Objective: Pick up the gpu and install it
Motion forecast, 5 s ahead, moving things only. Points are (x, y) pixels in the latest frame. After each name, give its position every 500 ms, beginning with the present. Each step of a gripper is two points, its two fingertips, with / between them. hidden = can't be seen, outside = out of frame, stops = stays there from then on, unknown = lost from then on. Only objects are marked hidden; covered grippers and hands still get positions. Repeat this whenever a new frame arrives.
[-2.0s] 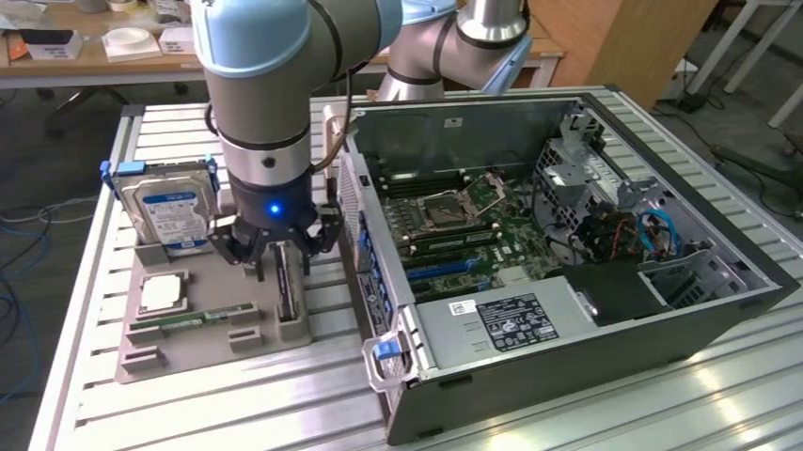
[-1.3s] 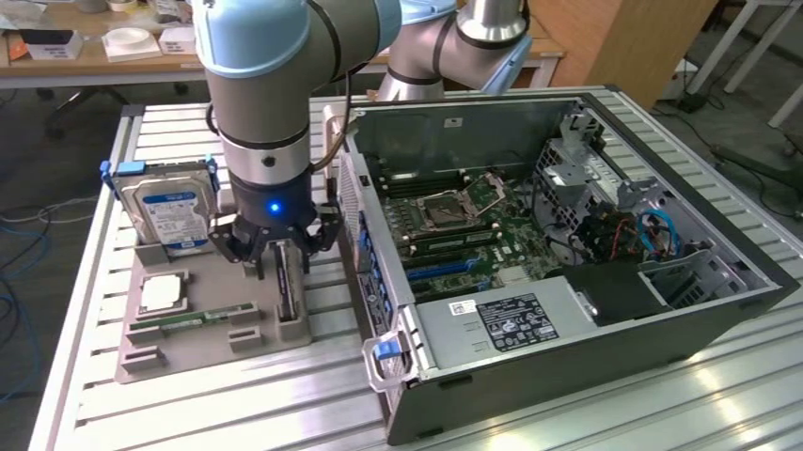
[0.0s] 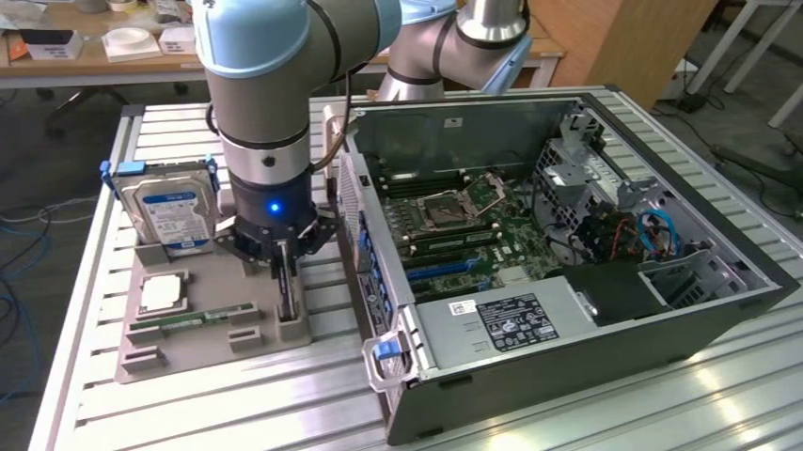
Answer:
graphics card: (285, 282) (285, 282) (285, 282) (285, 282) (284, 277) (283, 272) (282, 267) (281, 262) (280, 257) (279, 251) (278, 246)
gripper: (294, 274)/(274, 277) (291, 275)/(277, 276) (291, 275)/(277, 276) (291, 275)/(277, 276) (289, 271)/(276, 273) (289, 266)/(275, 268) (288, 261)/(274, 263) (287, 257)/(273, 259) (286, 252)/(272, 254) (286, 246)/(271, 248) (285, 241)/(270, 243)

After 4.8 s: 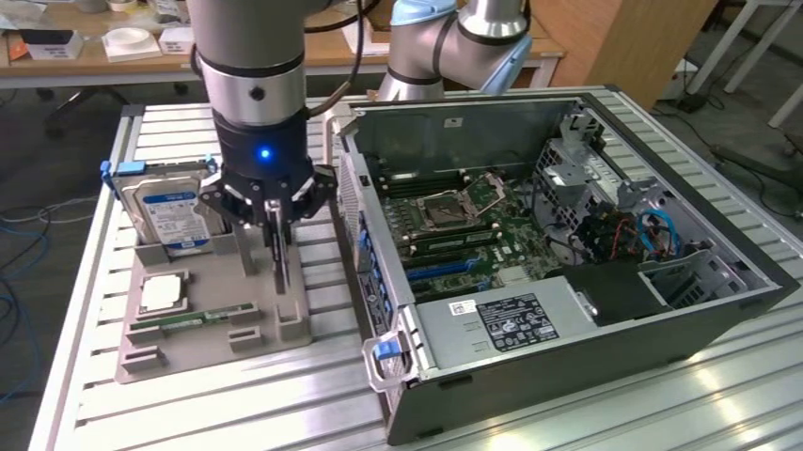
graphics card: (279, 248) (278, 244) (277, 239) (276, 234) (275, 229) (274, 224) (273, 219) (273, 214) (272, 210) (272, 206) (271, 203)
gripper: (285, 243)/(271, 245) (285, 239)/(270, 241) (284, 235)/(269, 237) (283, 229)/(268, 231) (282, 224)/(267, 225) (282, 219)/(266, 221) (281, 215)/(266, 217) (280, 211)/(265, 213) (280, 207)/(264, 209) (279, 204)/(264, 206) (279, 201)/(263, 202)

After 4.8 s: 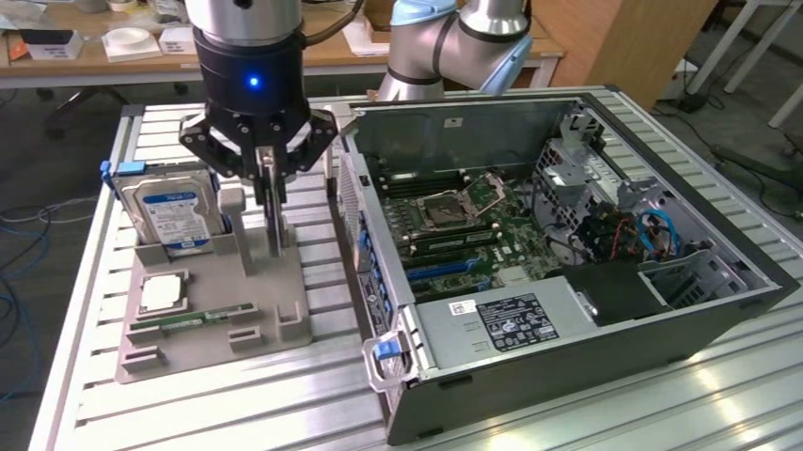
graphics card: (271, 204) (271, 201) (271, 198) (270, 195) (270, 192) (270, 190) (269, 189) (269, 187) (269, 184) (268, 181) (267, 178)
gripper: (279, 202)/(263, 204) (279, 199)/(263, 201) (278, 196)/(262, 197) (278, 193)/(262, 195) (278, 190)/(261, 192) (277, 189)/(261, 191) (277, 189)/(261, 190) (277, 187)/(260, 189) (277, 185)/(260, 186) (276, 182)/(259, 183) (276, 178)/(259, 179)

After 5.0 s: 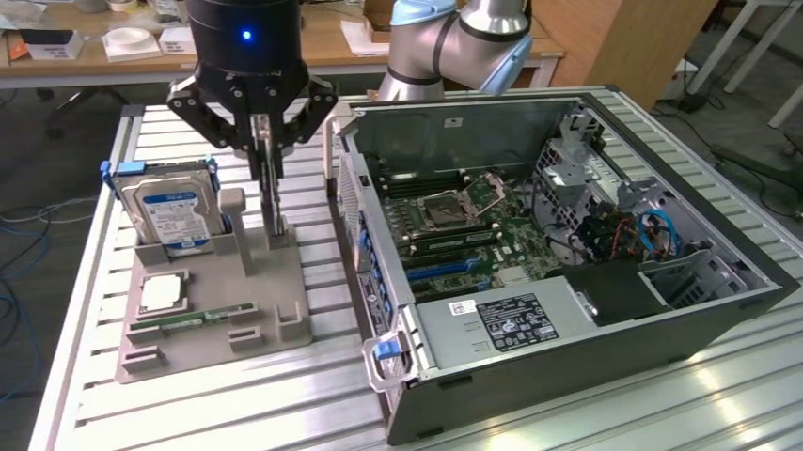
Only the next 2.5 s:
graphics card: (267, 178) (266, 173) (266, 169) (265, 164) (264, 160) (263, 157)
gripper: (276, 178)/(259, 179) (275, 174)/(258, 176) (275, 171)/(257, 172) (274, 167)/(257, 168) (274, 163)/(256, 165) (273, 160)/(256, 161)

